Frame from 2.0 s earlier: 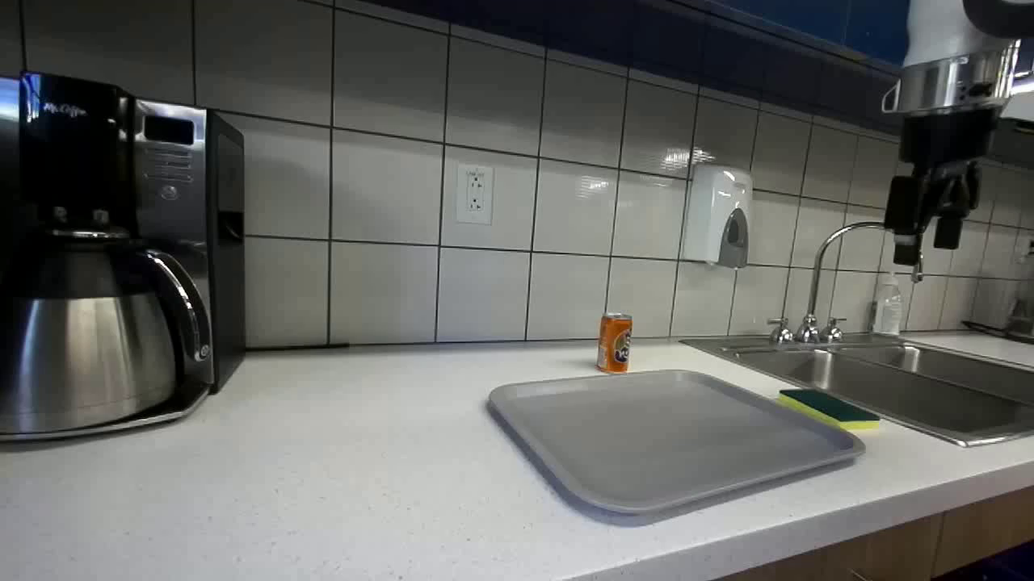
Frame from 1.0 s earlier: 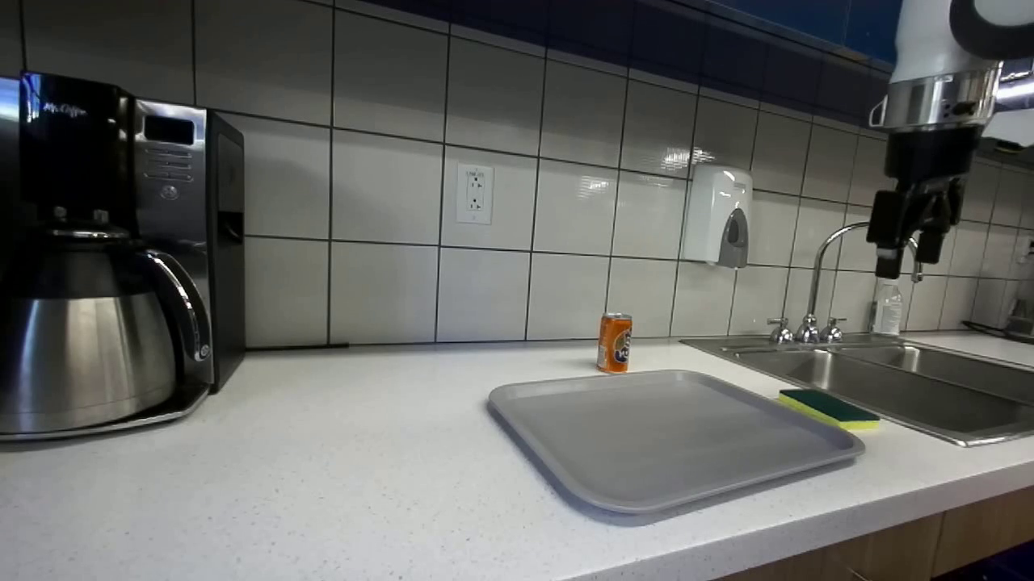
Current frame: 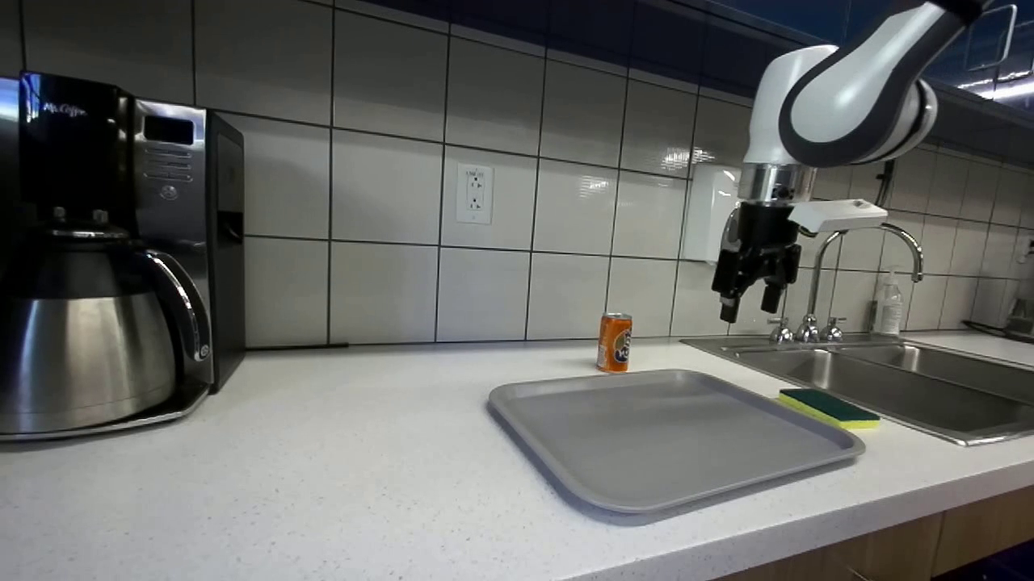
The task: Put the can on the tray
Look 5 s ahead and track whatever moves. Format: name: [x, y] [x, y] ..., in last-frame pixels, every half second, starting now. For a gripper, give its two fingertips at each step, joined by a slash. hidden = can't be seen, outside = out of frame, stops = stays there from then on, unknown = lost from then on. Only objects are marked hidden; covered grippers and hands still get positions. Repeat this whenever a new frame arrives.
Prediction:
gripper: [764, 311]/[729, 321] [702, 313]/[666, 320] [665, 304]/[629, 309] [648, 304]/[612, 309] [641, 312]/[605, 317] [641, 324]/[605, 330] [639, 335]/[603, 342] [636, 338]/[600, 345] [636, 339]/[600, 346] [634, 340]/[599, 346] [628, 343]/[603, 348]

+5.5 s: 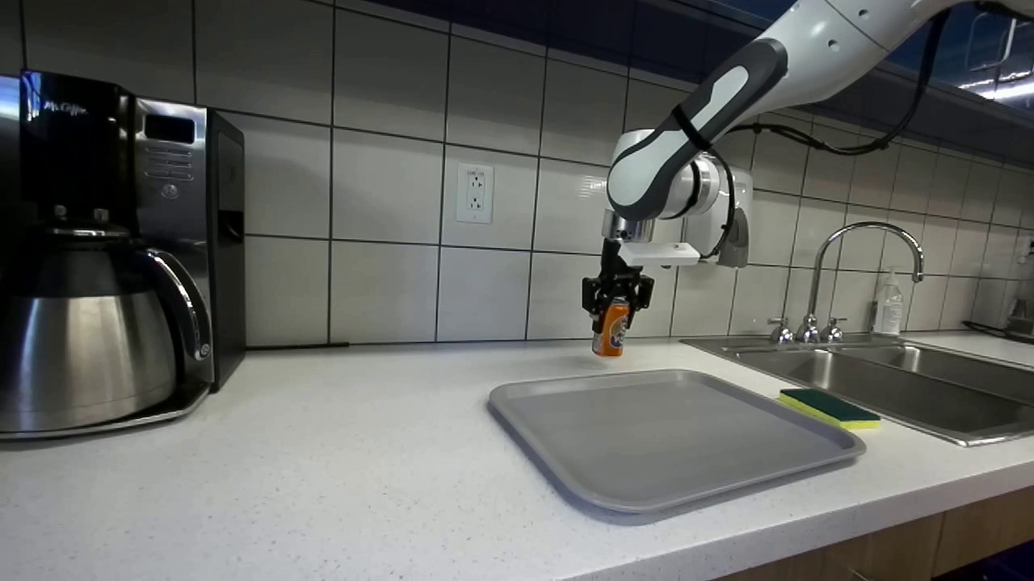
orange soda can: [611, 326] [633, 333] [655, 341] [674, 349] [681, 356] [688, 364] stops
gripper: [624, 329]/[599, 333] [637, 321]/[612, 325] [661, 334]/[634, 338] [691, 351]/[664, 356] [706, 368]/[679, 374] [712, 361]/[673, 370] [705, 342]/[665, 349] [720, 304]/[678, 313] [761, 307]/[715, 317] [792, 325]/[741, 333] [794, 328]/[742, 334]

